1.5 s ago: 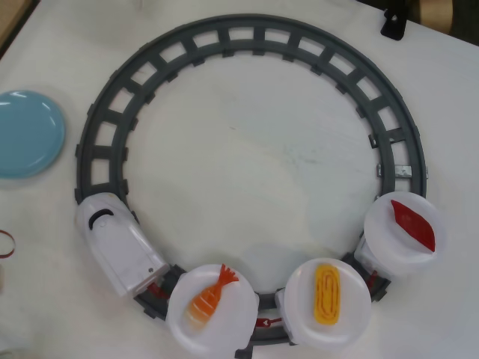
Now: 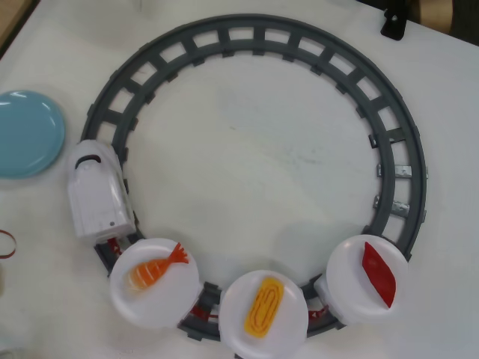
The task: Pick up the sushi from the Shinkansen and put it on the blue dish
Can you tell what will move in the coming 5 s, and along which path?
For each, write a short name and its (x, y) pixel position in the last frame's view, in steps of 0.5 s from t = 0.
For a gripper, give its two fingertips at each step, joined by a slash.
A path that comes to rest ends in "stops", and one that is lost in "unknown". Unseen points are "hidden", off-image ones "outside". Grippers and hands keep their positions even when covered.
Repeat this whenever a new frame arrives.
red tuna sushi: (379, 274) (362, 286) (344, 299) (323, 313) (303, 318) (280, 321) (257, 320) (233, 317) (212, 310) (192, 300) (173, 290)
white toy Shinkansen engine: (99, 191) (97, 173) (94, 154) (99, 135) (108, 117) (116, 104) (125, 90) (136, 76) (148, 64) (162, 54) (176, 44)
orange shrimp sushi: (154, 270) (140, 255) (127, 240) (118, 221) (112, 202) (107, 184) (105, 165) (104, 147) (107, 129) (111, 112) (116, 95)
yellow egg sushi: (264, 307) (242, 305) (220, 303) (201, 295) (183, 286) (166, 275) (150, 261) (135, 245) (125, 228) (116, 210) (108, 192)
train car with white plate: (154, 283) (139, 269) (124, 254) (115, 233) (109, 215) (102, 198) (98, 179) (98, 160) (100, 141) (105, 124) (110, 106)
train car with white plate: (263, 315) (241, 313) (219, 311) (199, 303) (181, 294) (163, 282) (147, 268) (133, 253) (122, 236) (113, 219) (105, 201)
train car with white plate: (367, 279) (350, 290) (332, 301) (313, 310) (293, 315) (271, 316) (249, 315) (227, 311) (207, 303) (187, 294) (168, 284)
white robot gripper: outside outside outside (36, 149)/(40, 178) (26, 162)/(34, 194) (30, 179)/(35, 214) (78, 210)/(86, 252) (161, 282)/(166, 327) (183, 298)/(192, 347) (165, 277)/(182, 331) (147, 257)/(173, 315)

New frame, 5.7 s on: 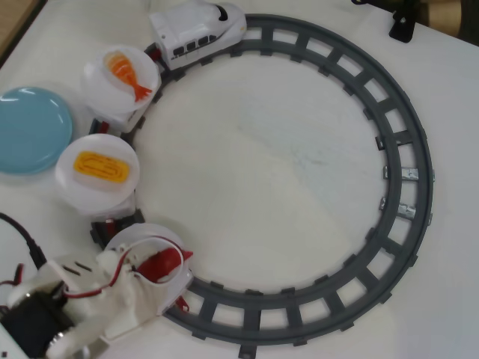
red tuna sushi: (159, 266) hidden hidden hidden (1, 115) (2, 123) (2, 128) stops
white toy Shinkansen engine: (198, 32) (215, 29) (233, 25) (251, 22) (269, 22) (286, 25) (302, 29) (318, 33) (333, 39) (348, 48) (362, 59)
orange shrimp sushi: (127, 74) (138, 61) (149, 48) (162, 36) (177, 26) (193, 19) (210, 13) (228, 8) (246, 6) (264, 7) (282, 8)
yellow egg sushi: (101, 167) (102, 148) (104, 130) (106, 112) (112, 94) (121, 79) (131, 64) (143, 51) (156, 40) (171, 30) (187, 21)
train car with white plate: (121, 85) (133, 72) (144, 59) (157, 46) (172, 37) (188, 29) (205, 22) (222, 17) (239, 13) (257, 13) (276, 14)
train car with white plate: (98, 176) (99, 157) (101, 139) (103, 121) (110, 105) (120, 88) (131, 73) (142, 60) (155, 49) (170, 39) (186, 31)
train car with white plate: (146, 268) (133, 251) (120, 234) (109, 217) (102, 198) (99, 179) (97, 159) (99, 141) (102, 124) (109, 107) (118, 90)
white robot gripper: (140, 255)/(159, 285) outside outside outside (0, 102)/(3, 133) (0, 109)/(5, 138) (0, 114)/(6, 142) (0, 111)/(7, 148) outside outside outside

